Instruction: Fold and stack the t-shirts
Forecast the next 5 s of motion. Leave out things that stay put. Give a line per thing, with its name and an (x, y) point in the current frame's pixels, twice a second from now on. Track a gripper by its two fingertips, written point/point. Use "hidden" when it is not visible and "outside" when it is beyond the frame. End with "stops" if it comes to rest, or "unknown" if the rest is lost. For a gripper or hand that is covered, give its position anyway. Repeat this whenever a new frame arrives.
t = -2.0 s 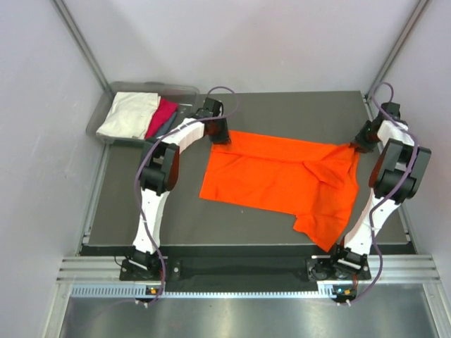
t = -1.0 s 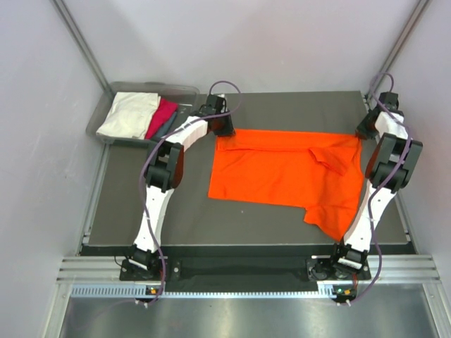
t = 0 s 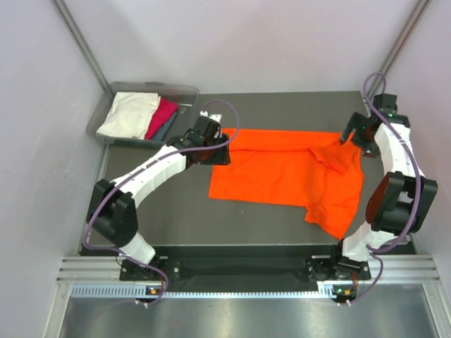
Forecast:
orange t-shirt: (291, 175) (291, 175) (291, 175) (288, 173) (279, 169) stops
robot's left gripper: (217, 161)/(229, 161) (217, 136)/(224, 137) (216, 136)/(224, 137) (219, 132)/(219, 132) (211, 123)/(211, 123) (220, 126)/(230, 126) (198, 179)/(205, 176) (196, 185)/(203, 180) (190, 190)/(197, 186) stops
robot's right gripper: (344, 144)/(365, 155) (338, 136)/(356, 147) (338, 128)/(355, 138) (338, 127)/(356, 138) (340, 133)/(357, 143) (344, 163)/(364, 175) (316, 197)/(334, 208) (322, 216)/(331, 223) (324, 220)/(331, 226) (328, 222)/(328, 222) (329, 219)/(329, 219)

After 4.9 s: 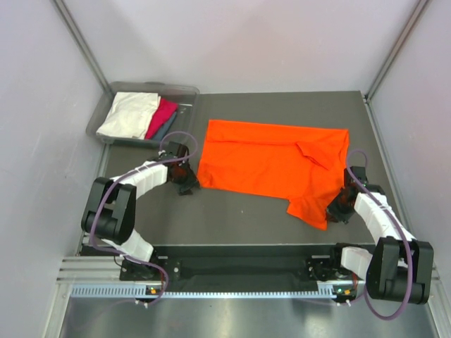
orange t-shirt: (277, 168) (277, 168) (276, 168) (273, 163) (274, 152) stops
robot's left gripper: (192, 192)/(200, 188) (197, 183)/(198, 182) (196, 190)/(196, 190) (202, 175)/(202, 175) (206, 152)/(206, 152) (203, 151)/(203, 151) (203, 149)/(203, 149) (203, 148)/(203, 148) (200, 149)/(206, 146) (211, 148)/(216, 146) (217, 161)/(221, 160)
robot's right gripper: (329, 219)/(329, 219) (328, 219)/(328, 219) (333, 212)/(333, 212) (341, 183)/(342, 183) (337, 141)/(338, 141) (332, 138)/(332, 138) (330, 138)/(330, 138) (329, 136)/(330, 137) (328, 135)/(337, 141) (342, 157)/(359, 168) (337, 168)/(350, 180)

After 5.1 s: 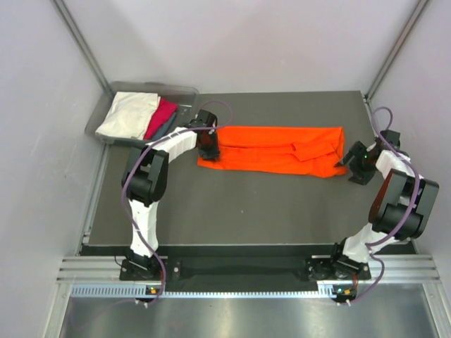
orange t-shirt: (273, 151) (274, 150) (282, 147) (288, 142) stops
robot's left gripper: (215, 161)/(219, 160) (214, 160)/(217, 159) (215, 164)/(223, 163) (215, 168)/(228, 168) (216, 178)/(226, 176) (209, 168)/(219, 166) (203, 168)/(213, 166) (205, 182)/(218, 179) (218, 190)/(234, 185) (231, 179)/(239, 176) (228, 177)/(228, 177)
robot's right gripper: (337, 167)/(349, 179) (343, 172)/(343, 172) (351, 168)/(351, 168) (350, 128)/(351, 129) (343, 133)/(364, 146) (275, 182)/(292, 192) (235, 183)/(247, 191) (271, 155)/(286, 167) (335, 129)/(352, 144) (336, 129)/(352, 143) (341, 130)/(354, 142)

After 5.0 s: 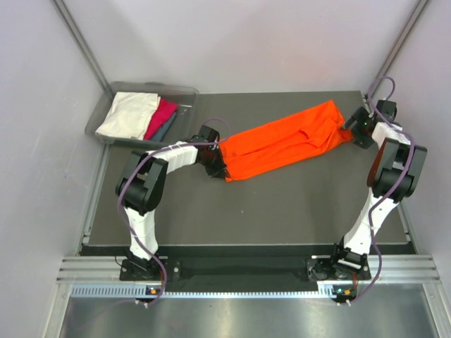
orange t-shirt: (285, 142) (283, 142) (280, 145) (278, 149) (276, 153) stops
robot's left gripper: (228, 177)/(228, 177) (225, 178)/(225, 178) (218, 181)/(218, 181) (215, 185)/(215, 185) (208, 192)/(212, 191) (207, 183)/(214, 181) (213, 175)/(222, 173) (212, 181)/(218, 180) (209, 182)/(217, 181) (204, 182)/(212, 180) (207, 181)/(213, 180)
robot's right gripper: (341, 130)/(354, 142) (342, 139)/(347, 144) (351, 143)/(355, 146) (347, 126)/(354, 131) (337, 144)/(343, 148) (321, 132)/(338, 140) (321, 131)/(330, 136) (322, 136)/(332, 141) (323, 134)/(332, 139) stops

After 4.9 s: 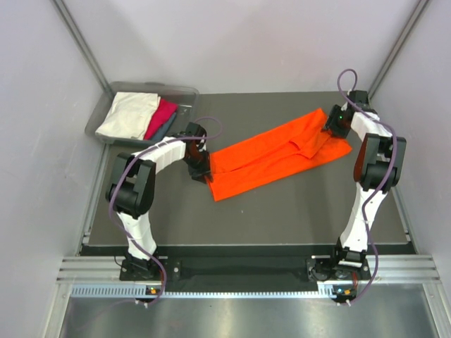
robot's left gripper: (206, 182)/(212, 181) (210, 180)/(213, 179) (211, 180)/(211, 180) (208, 182)/(208, 182) (207, 181)/(207, 181) (207, 182)/(207, 182) (201, 182)/(208, 180) (210, 181)/(223, 179) (209, 202)/(224, 200) (208, 204)/(223, 201) (211, 204)/(220, 202)
robot's right gripper: (322, 131)/(331, 136) (321, 133)/(330, 137) (324, 135)/(325, 135) (323, 128)/(323, 128) (321, 123)/(322, 123) (319, 126)/(320, 126) (322, 123)/(329, 129) (332, 126)/(350, 139) (329, 148)/(345, 161) (329, 144)/(342, 154) (331, 145)/(340, 152)

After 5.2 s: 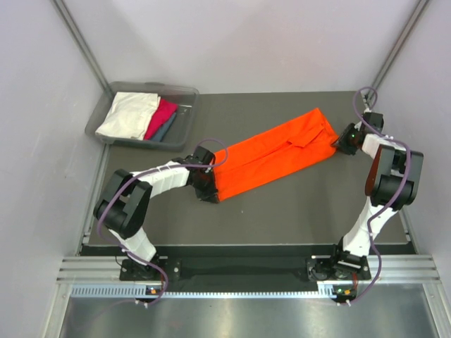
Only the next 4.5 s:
orange t-shirt: (273, 155) (278, 157) (280, 161) (280, 162) (280, 162) (280, 162) (277, 162) (263, 164) (260, 161) (260, 161)
robot's left gripper: (218, 202)/(218, 202) (233, 211)/(233, 211) (259, 233)/(267, 234) (220, 185)/(234, 183) (217, 194)/(227, 192) (226, 194)/(230, 193) (228, 197)/(228, 197) (220, 211)/(220, 211) (234, 213)/(234, 213) (220, 208)/(230, 206)
robot's right gripper: (333, 146)/(336, 148) (334, 139)/(334, 139) (325, 120)/(329, 122) (321, 125)/(337, 136) (320, 131)/(332, 139) (320, 125)/(330, 131) (322, 125)/(324, 127) (294, 118)/(295, 119) (278, 105)/(281, 108) (296, 112)/(313, 122)

